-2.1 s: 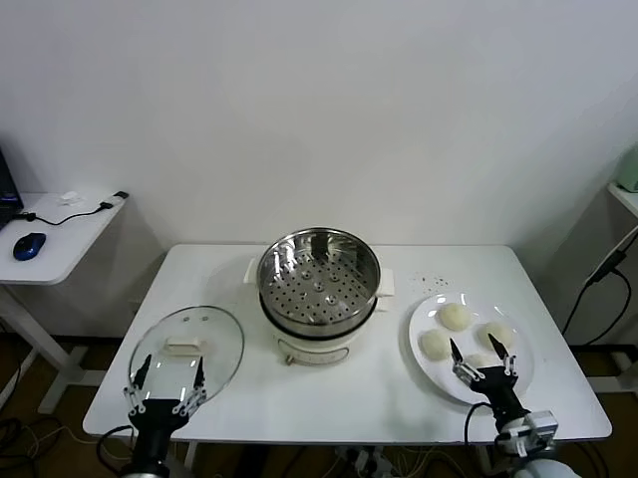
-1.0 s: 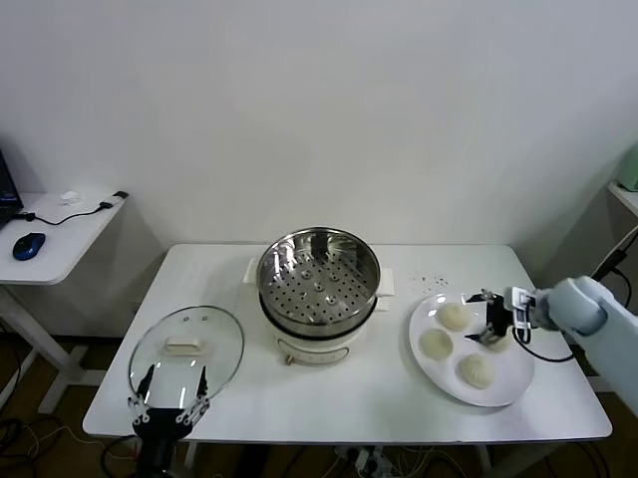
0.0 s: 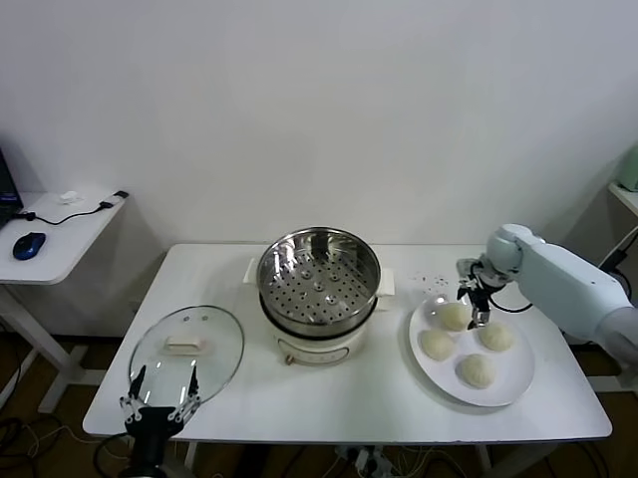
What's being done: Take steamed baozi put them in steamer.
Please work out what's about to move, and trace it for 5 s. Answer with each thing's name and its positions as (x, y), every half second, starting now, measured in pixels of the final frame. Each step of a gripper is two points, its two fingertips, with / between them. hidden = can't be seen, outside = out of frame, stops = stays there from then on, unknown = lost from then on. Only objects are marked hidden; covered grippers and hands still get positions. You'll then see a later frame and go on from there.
white baozi: (455, 317) (453, 317) (451, 317) (432, 278) (406, 243) (340, 230) (328, 253) (326, 261) stops
robot's left gripper: (143, 364)/(193, 364) (142, 367)/(192, 367) (143, 370)/(193, 370) (141, 371)/(192, 371) (139, 371)/(190, 371) (135, 373)/(187, 373) (133, 379)/(185, 380) (135, 380)/(186, 381) (136, 378)/(188, 378) stops
robot's right gripper: (457, 303)/(467, 333) (456, 309)/(464, 334) (455, 311)/(462, 331) (439, 277)/(451, 295) (373, 222)/(396, 231) (318, 235)/(342, 236) (317, 256)/(339, 256) (310, 256)/(342, 257) (314, 230)/(350, 234) (376, 239)/(411, 259) (449, 280)/(467, 314)

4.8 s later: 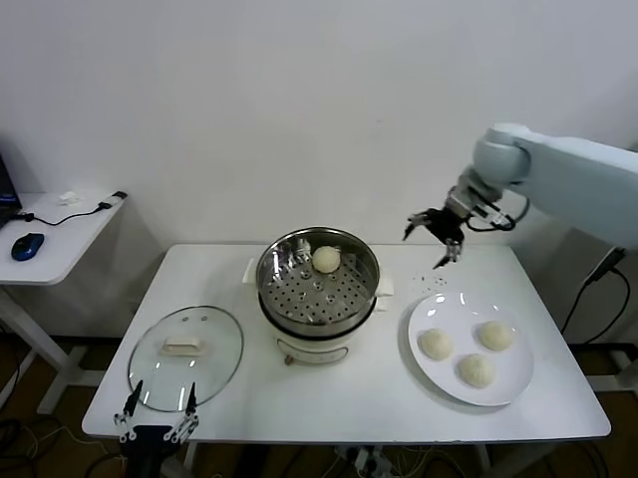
white baozi: (436, 345) (436, 345) (435, 344) (435, 344) (436, 339) (432, 289) (380, 238) (321, 246) (292, 273) (288, 283) (288, 283)
robot's right gripper: (429, 256)/(453, 288) (452, 311)/(463, 345) (437, 329)/(444, 361) (434, 335)/(440, 361) (438, 332)/(442, 353) (434, 268)/(437, 289) (363, 219)/(365, 240) (306, 250)/(308, 272) (291, 272)/(293, 293) (289, 270)/(291, 299) (315, 248)/(318, 279)

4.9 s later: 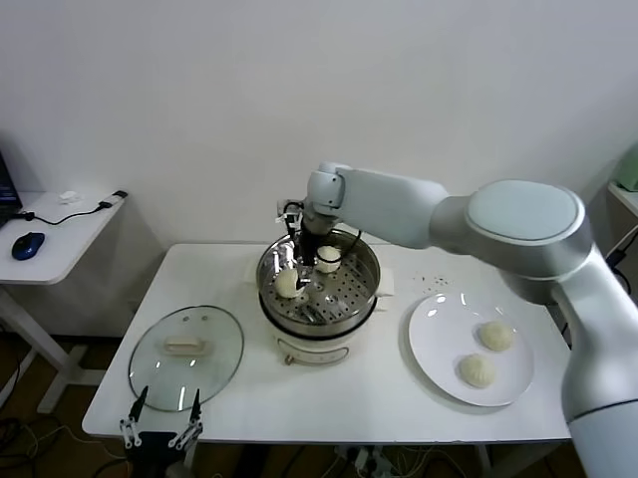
white baozi: (477, 370) (477, 370) (477, 370) (477, 370) (476, 370) (452, 332) (422, 284) (387, 251) (326, 283) (321, 294) (317, 306)
robot's left gripper: (146, 384)/(197, 386) (150, 383)/(200, 386) (151, 387)/(201, 389) (149, 393)/(199, 395) (146, 395)/(197, 396) (146, 397)/(197, 398) (148, 397)/(199, 398) (148, 397)/(199, 399) (154, 395)/(203, 397) stops
robot's right gripper: (304, 254)/(307, 285) (393, 252)/(401, 285) (468, 317)/(480, 352) (479, 348)/(491, 384) (473, 357)/(485, 390) (474, 356)/(483, 380) (442, 282)/(461, 301) (356, 243)/(381, 251) (312, 291)/(338, 292) (304, 315)/(330, 315) (297, 314)/(335, 314)

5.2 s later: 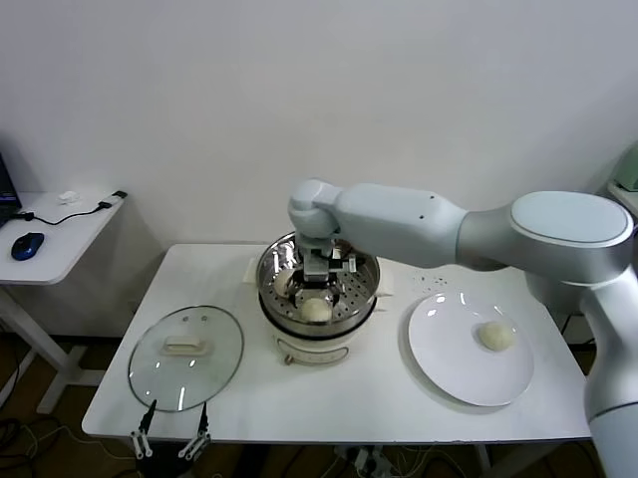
white baozi: (495, 336) (495, 336) (495, 336) (495, 336) (491, 335) (489, 328) (479, 302) (427, 254) (365, 243) (344, 272) (345, 286)
robot's left gripper: (154, 397)/(204, 399) (156, 392)/(205, 394) (154, 393)/(203, 395) (154, 395)/(203, 399) (156, 396)/(205, 400) (156, 399)/(205, 403) (159, 399)/(208, 403) (166, 394)/(214, 398) stops
robot's right gripper: (299, 299)/(337, 301) (367, 238)/(395, 264) (467, 272)/(481, 304) (496, 312)/(507, 344) (491, 321)/(501, 353) (493, 327)/(500, 349) (485, 306)/(490, 326) (423, 231)/(425, 250) (352, 239)/(354, 259) (347, 272)/(350, 292) (348, 277)/(351, 302)

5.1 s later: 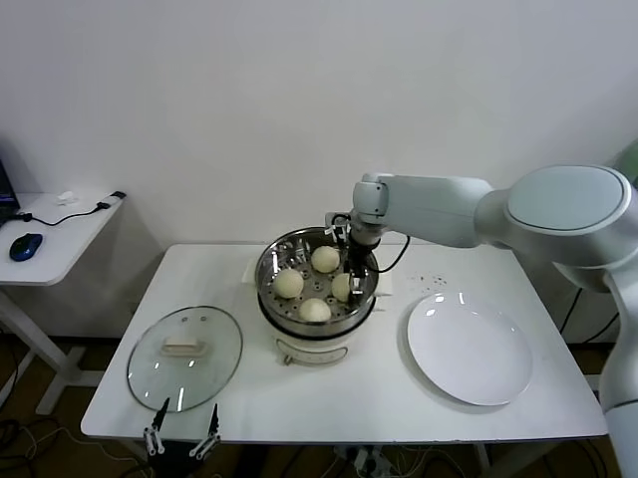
glass lid with white handle: (185, 358) (185, 358) (185, 358) (185, 358) (185, 358) (185, 358) (185, 358) (185, 358) (185, 358) (181, 360) (164, 353)
robot's left gripper: (168, 396)/(215, 401) (167, 395)/(214, 401) (156, 389)/(204, 394) (148, 375)/(198, 381) (137, 355)/(183, 372) (163, 338)/(178, 364) (175, 332)/(180, 356) (176, 317)/(180, 341) (181, 316)/(186, 334) (182, 324)/(183, 329) (162, 315)/(163, 318)
robot's right gripper: (347, 276)/(351, 303) (347, 255)/(351, 285) (357, 229)/(356, 264) (370, 229)/(351, 260) (413, 256)/(384, 277) (458, 288)/(426, 301) (476, 301)/(443, 312) (478, 308)/(444, 319) (479, 314)/(445, 325) stops

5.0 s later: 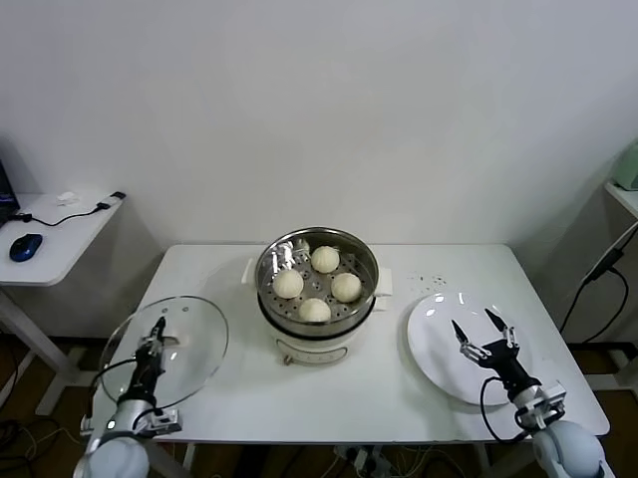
glass lid with white handle: (164, 353) (188, 317) (211, 282) (265, 270) (306, 268) (316, 273) stops
robot's left gripper: (162, 315)/(163, 318) (130, 277)/(132, 279) (196, 236)/(198, 239) (274, 226)/(274, 228) (309, 230)/(310, 233) (315, 234)/(315, 237) (315, 237)/(316, 240) (316, 240)/(316, 245) (312, 235)/(314, 257) (275, 237)/(287, 267) (187, 261)/(227, 282)
robot's right gripper: (483, 312)/(449, 323) (484, 306)/(451, 318) (485, 301)/(452, 312) (493, 301)/(459, 311) (495, 303)/(461, 312) (496, 305)/(462, 314) (497, 305)/(464, 314) (498, 305)/(464, 315) (499, 306)/(465, 315) (500, 307)/(465, 316) (492, 305)/(457, 313)

